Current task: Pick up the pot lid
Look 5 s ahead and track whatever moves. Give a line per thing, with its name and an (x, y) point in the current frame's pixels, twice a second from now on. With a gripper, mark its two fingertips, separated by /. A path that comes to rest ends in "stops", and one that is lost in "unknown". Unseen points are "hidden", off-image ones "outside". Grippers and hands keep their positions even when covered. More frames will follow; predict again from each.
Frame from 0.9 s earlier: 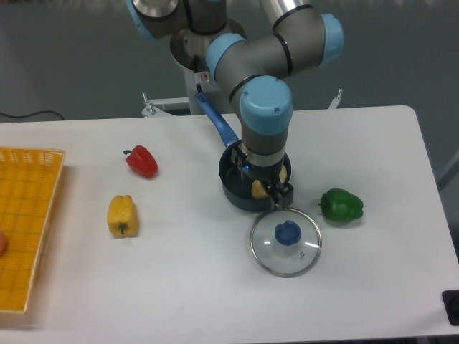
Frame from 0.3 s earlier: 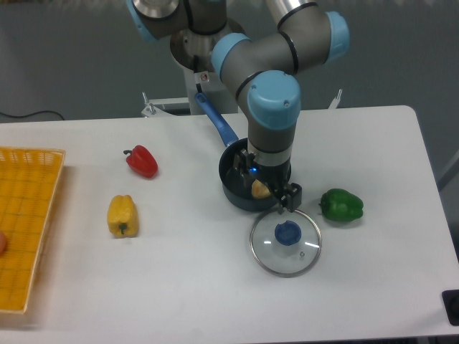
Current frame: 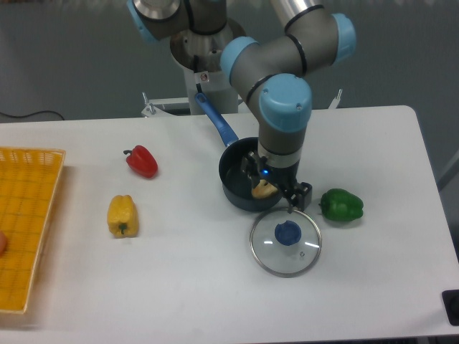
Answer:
gripper: (289, 208)/(256, 185) (307, 216)/(270, 200) (314, 219)/(274, 216) (320, 229)/(281, 233) (312, 233)/(274, 237) (311, 233)/(273, 237) (310, 234)/(273, 238) (309, 235)/(272, 238) (305, 237)/(274, 240) (300, 239)/(273, 241) (300, 238)/(274, 240)

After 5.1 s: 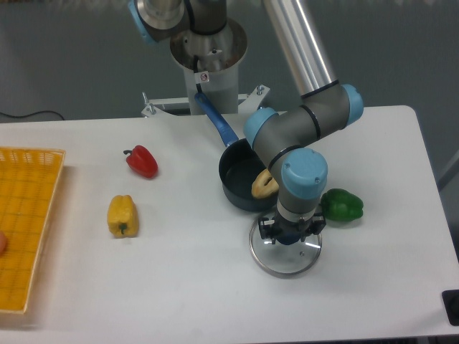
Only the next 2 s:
gripper: (300, 238)/(274, 240) (302, 235)/(276, 237) (304, 234)/(277, 232) (297, 236)/(269, 232) (292, 237)/(264, 231)

